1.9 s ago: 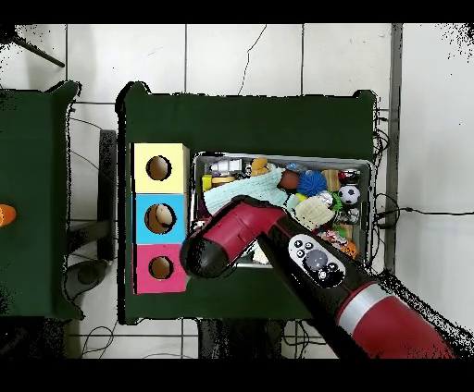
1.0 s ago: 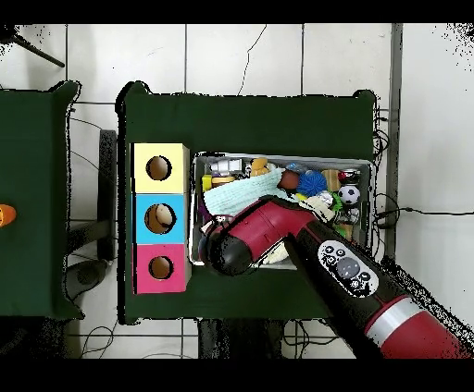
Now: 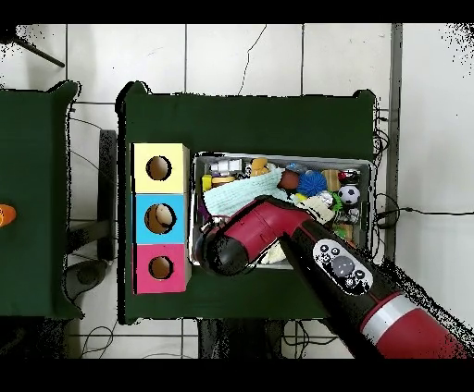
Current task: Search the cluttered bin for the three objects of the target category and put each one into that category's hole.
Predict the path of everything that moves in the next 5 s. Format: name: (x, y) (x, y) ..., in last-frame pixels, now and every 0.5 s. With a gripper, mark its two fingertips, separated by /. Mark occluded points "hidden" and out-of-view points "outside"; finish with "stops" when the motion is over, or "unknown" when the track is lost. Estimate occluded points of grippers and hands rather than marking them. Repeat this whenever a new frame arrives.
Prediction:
gripper: (218, 236)/(218, 222) (225, 234)/(226, 220) (239, 233)/(240, 219) (223, 239)/(222, 225) (219, 239)/(218, 225) (231, 243)/(231, 229) (233, 247)/(233, 234) (227, 253)/(226, 239) (215, 263)/(214, 249) (192, 271)/(190, 256) (189, 272)/(186, 257)

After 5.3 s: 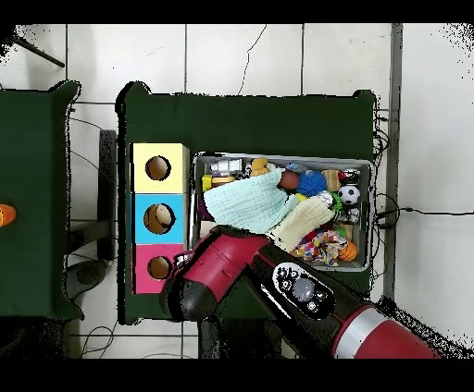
gripper: (189, 272)/(186, 257) (183, 271)/(181, 256) (173, 263)/(171, 248) (171, 253)/(170, 238) (179, 247)/(179, 232) (189, 245)/(188, 230) (191, 245)/(190, 230) (195, 244)/(194, 229) (198, 244)/(197, 229) (199, 246)/(198, 231) (202, 247)/(200, 232)

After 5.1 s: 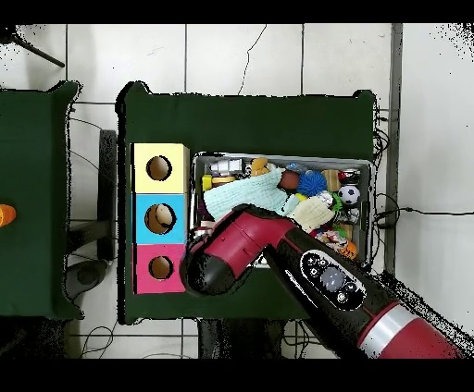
gripper: (202, 247)/(201, 232) (208, 245)/(207, 231) (209, 247)/(208, 232) (211, 252)/(209, 237) (212, 261)/(209, 247) (199, 262)/(195, 248) (196, 264)/(192, 250) (206, 266)/(202, 252) (209, 267)/(205, 253) (208, 269)/(205, 255) (212, 265)/(211, 251)

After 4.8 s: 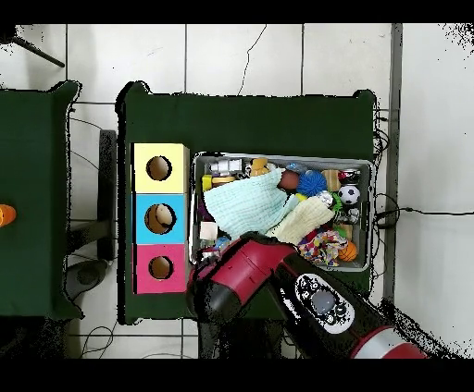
gripper: (210, 266)/(208, 252) (215, 265)/(215, 250) (194, 260)/(192, 246) (195, 260)/(192, 247) (210, 259)/(208, 245) (212, 260)/(210, 246) (207, 260)/(206, 246) (211, 257)/(211, 243) (215, 249)/(215, 235) (214, 246)/(213, 232) (212, 250)/(210, 236)

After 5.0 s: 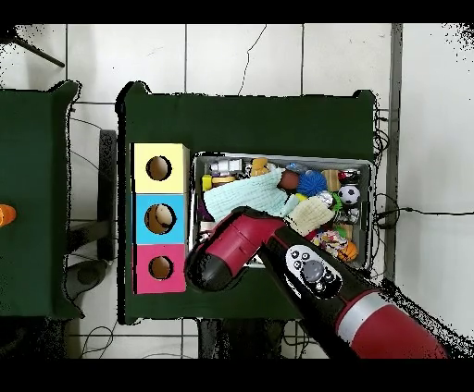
pale wooden cube: (209, 231) (208, 225) (210, 223) (211, 222) (212, 221) (210, 223) (209, 227) stops
gripper: (212, 250)/(210, 236) (213, 248)/(210, 235) (213, 244)/(211, 231) (212, 238)/(211, 230) (211, 237)/(211, 230) (210, 241)/(210, 234) (213, 234)/(213, 227) (202, 234)/(203, 227) (175, 254)/(176, 246) (168, 274)/(170, 266) (163, 283)/(165, 276)

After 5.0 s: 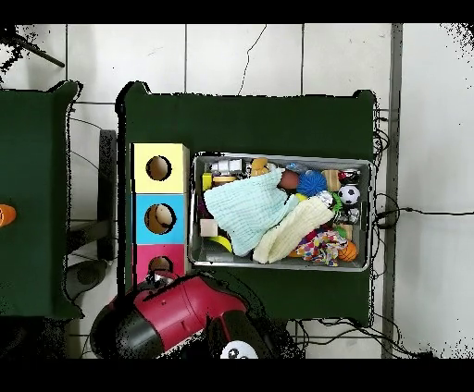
gripper: (163, 283)/(165, 276) (148, 282)/(148, 281) (140, 282)/(140, 282) (143, 271)/(143, 271) (149, 265)/(149, 265) (145, 252)/(145, 252) (140, 242)/(140, 242) (142, 238)/(142, 238) (146, 231)/(146, 231) (148, 222)/(148, 222) (156, 221)/(156, 221)

